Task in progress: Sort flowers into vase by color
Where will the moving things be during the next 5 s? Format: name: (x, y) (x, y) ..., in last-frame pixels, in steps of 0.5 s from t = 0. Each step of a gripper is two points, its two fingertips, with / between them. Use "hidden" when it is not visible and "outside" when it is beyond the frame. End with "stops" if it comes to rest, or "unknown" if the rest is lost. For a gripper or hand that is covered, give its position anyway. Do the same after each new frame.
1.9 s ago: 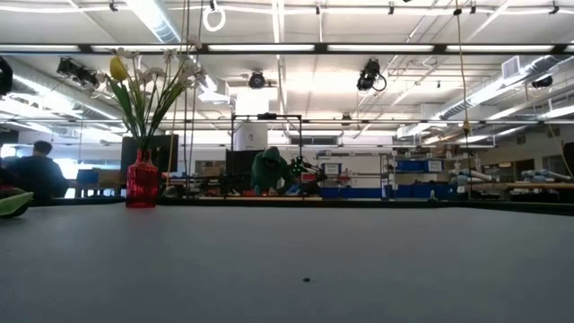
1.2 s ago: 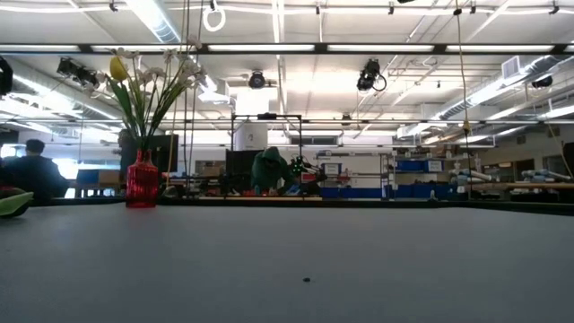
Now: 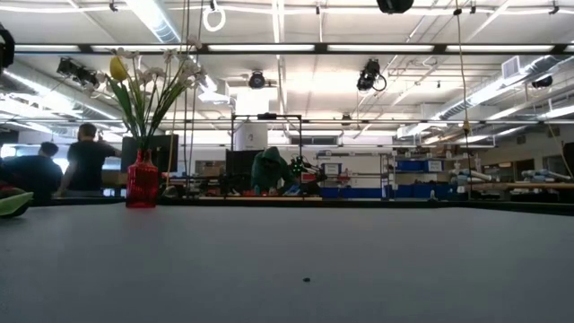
robot's left gripper: outside outside outside (14, 80)/outside (55, 93)/(60, 84) (56, 110)/(74, 105) (35, 124)/(59, 121) (15, 97)/(39, 92) (60, 43)/(80, 32) (122, 12)/outside (149, 74)/(168, 67)
robot's right gripper: outside outside/(315, 6) (226, 59)/(245, 86) (224, 89)/(244, 112) (238, 107)/(257, 128) (294, 147)/(313, 161) (318, 162)/(333, 172) (322, 162)/(335, 172) (318, 162)/(331, 172) (318, 162)/(330, 172) (311, 156)/(323, 168)

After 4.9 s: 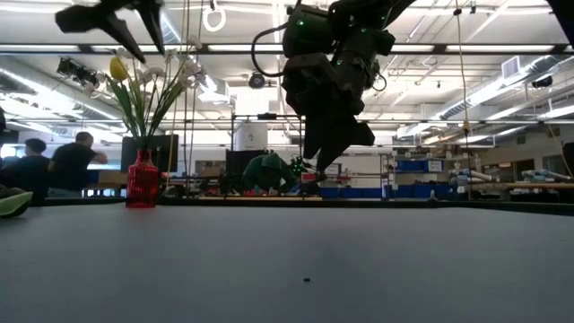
dark tulip with green stem: (13, 203) (13, 203) (13, 203) (13, 203) (3, 256) (65, 208) (97, 170) (136, 115) (143, 102) (157, 88) (175, 74)
robot's left gripper: (145, 62)/(162, 54) (142, 141)/(165, 138) (49, 186)/(82, 184) outside/(10, 200) outside/(2, 232) (1, 234)/(9, 233) (83, 181)/(86, 179) (159, 114)/(160, 111) (198, 79)/(199, 76) (198, 74)/(200, 68) (185, 87)/(192, 63)
robot's right gripper: (308, 156)/(321, 168) (342, 165)/(352, 175) (383, 191)/(389, 196) (414, 220)/(420, 224) (409, 219)/(416, 224) (389, 212)/(399, 222) (257, 128)/(269, 153) (212, 51)/(218, 81) (204, 42)/(212, 72) (207, 53)/(208, 55) (213, 54)/(214, 55)

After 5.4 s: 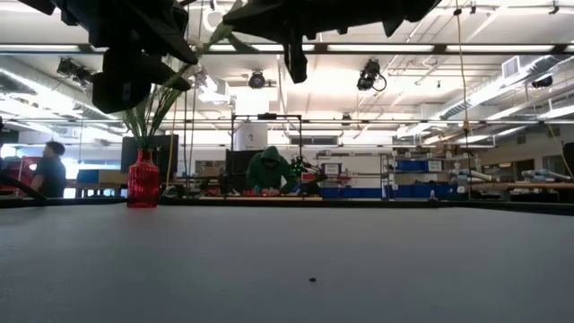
dark tulip with green stem: (190, 63) (198, 61) (205, 60) (186, 57) (145, 40) (111, 20) hidden hidden hidden hidden hidden
robot's left gripper: (188, 87)/(194, 63) (205, 70)/(208, 45) (237, 44)/(240, 20) (241, 21)/(241, 19) outside outside outside outside outside outside outside
robot's right gripper: (226, 22)/(226, 23) (243, 6)/(243, 6) outside outside (284, 3)/(292, 26) (286, 19)/(297, 40) (284, 19)/(296, 41) (286, 15)/(298, 37) (287, 20)/(300, 42) (289, 29)/(302, 50) (293, 31)/(307, 53)

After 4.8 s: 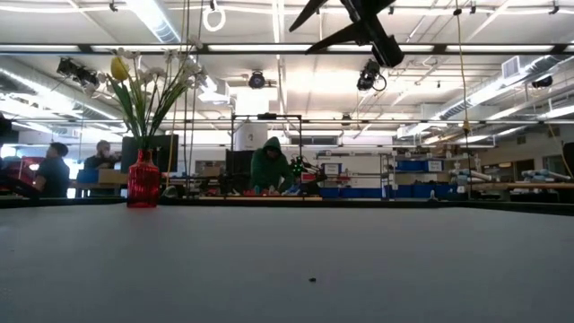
bunch of red flowers: hidden hidden hidden hidden hidden hidden hidden hidden hidden (100, 4) (187, 147)
robot's right gripper: (292, 32)/(306, 54) (296, 34)/(310, 55) (297, 39)/(312, 61) (299, 44)/(315, 65) (303, 53)/(318, 73) (302, 58)/(317, 77) (302, 59)/(317, 78) (305, 60)/(321, 80) (311, 62)/(328, 82) (291, 34)/(305, 56) (278, 15)/(288, 40)

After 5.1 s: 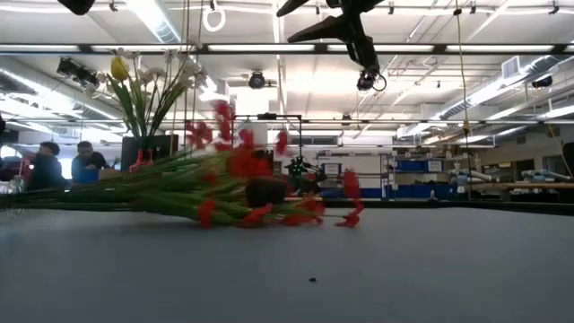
dark tulip with green stem: hidden (61, 26) (127, 74) (196, 138) (229, 206) (229, 216) (229, 216) (229, 216) (229, 216) (231, 217) (265, 217)
bunch of red flowers: (208, 183) (212, 191) (212, 191) (212, 191) (212, 191) (212, 191) (212, 191) (212, 191) (211, 191) (210, 191) (235, 190)
robot's left gripper: outside outside (198, 54)/(198, 54) (226, 108)/(228, 104) (201, 122)/(209, 108) (22, 122)/(20, 96) outside outside outside outside outside
robot's right gripper: (279, 17)/(289, 41) (296, 49)/(309, 68) (319, 64)/(335, 84) (388, 89)/(404, 108) (431, 111)/(443, 125) (421, 118)/(432, 134) (384, 103)/(401, 126) (384, 98)/(404, 123) (386, 93)/(407, 119) (391, 91)/(412, 117) (430, 104)/(449, 127)

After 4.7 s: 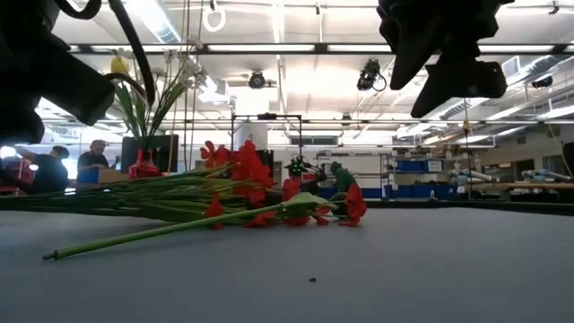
dark tulip with green stem: (231, 217) (287, 216) (316, 215) (307, 221) (302, 223) stops
clear ribbed glass vase: hidden (47, 194) (54, 179) (65, 103) (37, 73) (19, 70) (18, 109) (18, 135) (16, 136) hidden hidden
bunch of red flowers: (210, 192) (252, 189) (276, 175) (264, 45) hidden hidden (103, 13) (92, 11) (51, 7) (5, 4) hidden
robot's left gripper: outside (38, 200)/(35, 193) (97, 181)/(103, 169) (126, 79)/(128, 52) (77, 34)/outside outside (18, 73)/outside (10, 121)/outside outside outside outside
robot's right gripper: (395, 91)/(416, 117) (456, 114)/(473, 134) (499, 114)/(515, 133) (480, 116)/(502, 132) (531, 109)/(563, 128) outside outside outside outside outside outside

